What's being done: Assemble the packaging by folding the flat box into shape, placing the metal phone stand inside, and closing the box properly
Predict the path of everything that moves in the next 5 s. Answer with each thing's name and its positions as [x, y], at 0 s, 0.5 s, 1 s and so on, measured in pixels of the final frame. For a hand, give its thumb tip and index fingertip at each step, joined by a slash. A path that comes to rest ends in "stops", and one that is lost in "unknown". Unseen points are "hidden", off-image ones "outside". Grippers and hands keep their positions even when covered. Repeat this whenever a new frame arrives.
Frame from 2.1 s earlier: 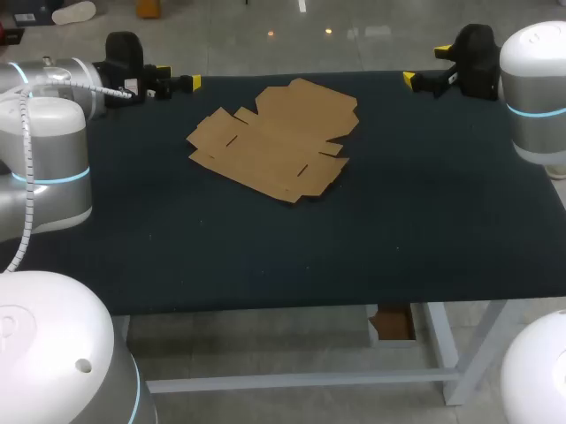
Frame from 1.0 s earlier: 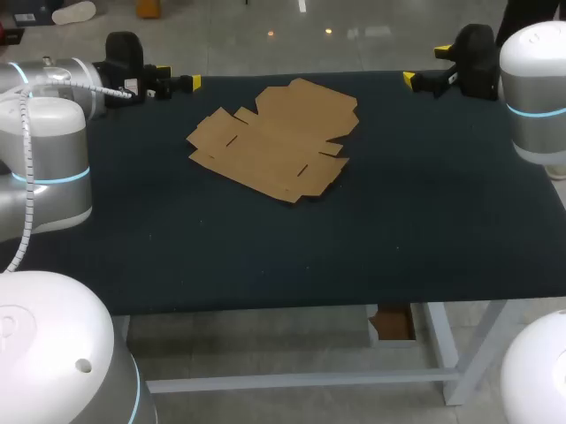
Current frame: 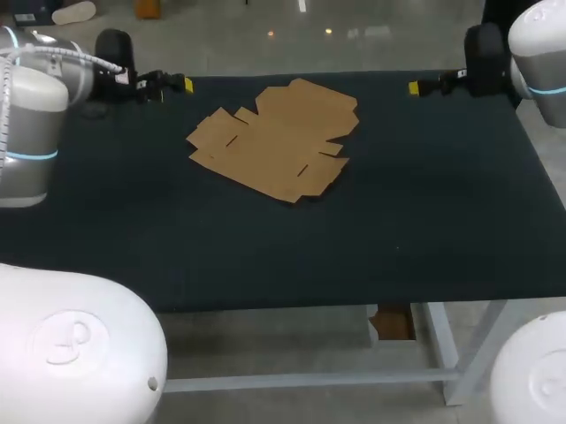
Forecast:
robot's left gripper: [170, 91] [167, 104] [169, 104] [175, 114] [169, 121] [163, 127] stops
robot's right gripper: [432, 85] [439, 95] [437, 92] [436, 112] [421, 128] [409, 141] [384, 156] [366, 170] [351, 175] [342, 173] [340, 174]

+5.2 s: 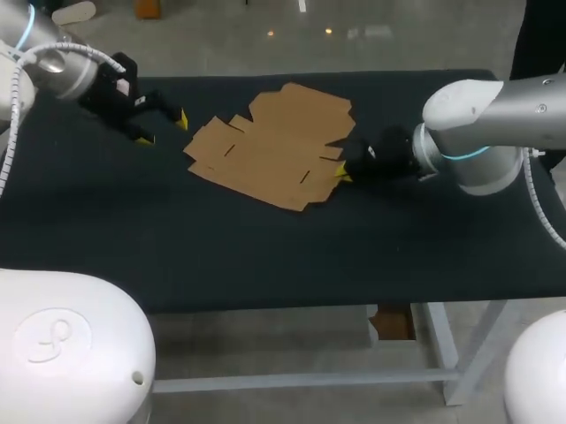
flat brown cardboard box: [273, 149] [269, 164] [268, 175] [268, 178] [268, 178] [268, 178] [267, 183] [266, 195] [263, 205] stops
robot's right gripper: [343, 176] [345, 183] [349, 192] [358, 186] [358, 196] [350, 201] [344, 202] [349, 207] stops

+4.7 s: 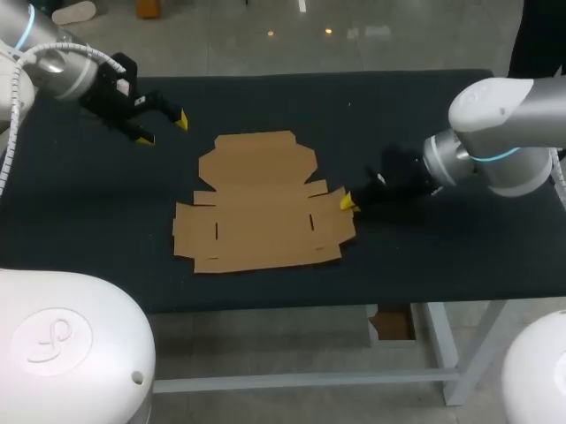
flat brown cardboard box: [261, 208] [263, 206] [263, 206] [263, 206] [262, 205] [253, 199] [228, 195] [202, 191] [192, 190] stops
white and blue hockey stick: hidden hidden hidden [550, 36] [474, 138] [370, 134] [417, 97] [463, 61] [482, 47] [482, 48] [525, 84]
human hand: outside outside outside outside [506, 18]/[487, 20] [456, 42]/[437, 41] outside outside outside outside outside
robot's left gripper: [164, 130] [164, 130] [164, 130] [164, 130] [162, 130] [156, 142] [153, 143] [152, 142] [152, 145] [153, 146] [160, 164]
robot's right gripper: [349, 207] [349, 209] [353, 208] [381, 181] [415, 158] [419, 157] [420, 155] [416, 147] [418, 147] [418, 147] [401, 141]

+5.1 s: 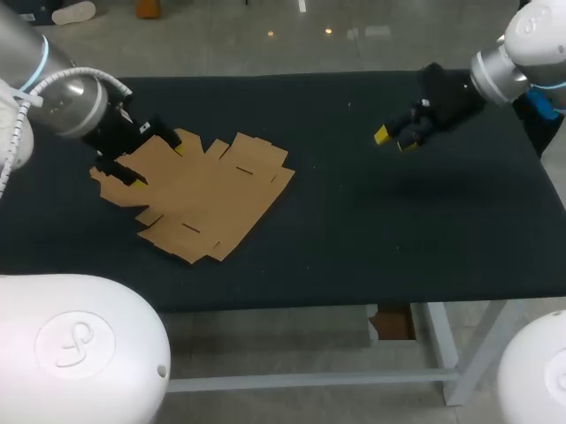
flat brown cardboard box: [192, 190] [192, 190] [192, 190] [192, 190] [192, 190] [192, 190] [208, 190] [223, 191] [234, 193] stops
white and blue hockey stick: [536, 93] hidden hidden hidden hidden [548, 3] [481, 8] [414, 14] [381, 16] [394, 12] hidden
robot's left gripper: [158, 165] [148, 167] [143, 163] [144, 166] [142, 173] [141, 177] [141, 180] [142, 180] [147, 179] [151, 178] [154, 179]
robot's right gripper: [395, 141] [353, 134] [323, 131] [299, 140] [284, 147] [274, 154] [287, 149] [311, 156] [322, 170] [327, 158] [320, 156]

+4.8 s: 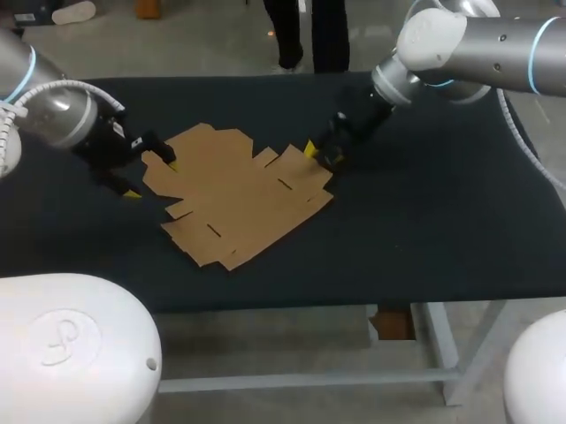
flat brown cardboard box: [234, 193] [237, 193] [240, 193] [242, 193] [251, 190] [260, 187] [262, 185] [262, 185] [262, 186] [265, 190] [269, 195]
white and blue hockey stick: hidden hidden hidden hidden hidden [427, 2] [386, 4] [366, 2] [372, 1] [408, 1] [439, 1]
robot's right gripper: [323, 155] [316, 157] [312, 165] [323, 166] [336, 177] [345, 182] [354, 183] [351, 176] [341, 178] [342, 183] [350, 193]

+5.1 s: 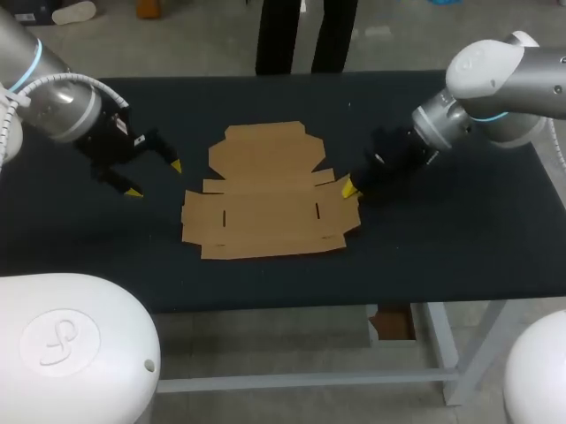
robot's left gripper: [155, 178] [155, 178] [155, 178] [155, 178] [155, 178] [156, 171] [154, 169] [164, 175] [165, 173] [171, 176] [183, 180]
robot's right gripper: [351, 195] [354, 202] [356, 205] [362, 201] [387, 180] [409, 164] [414, 156] [403, 158] [401, 158] [391, 163] [379, 172]

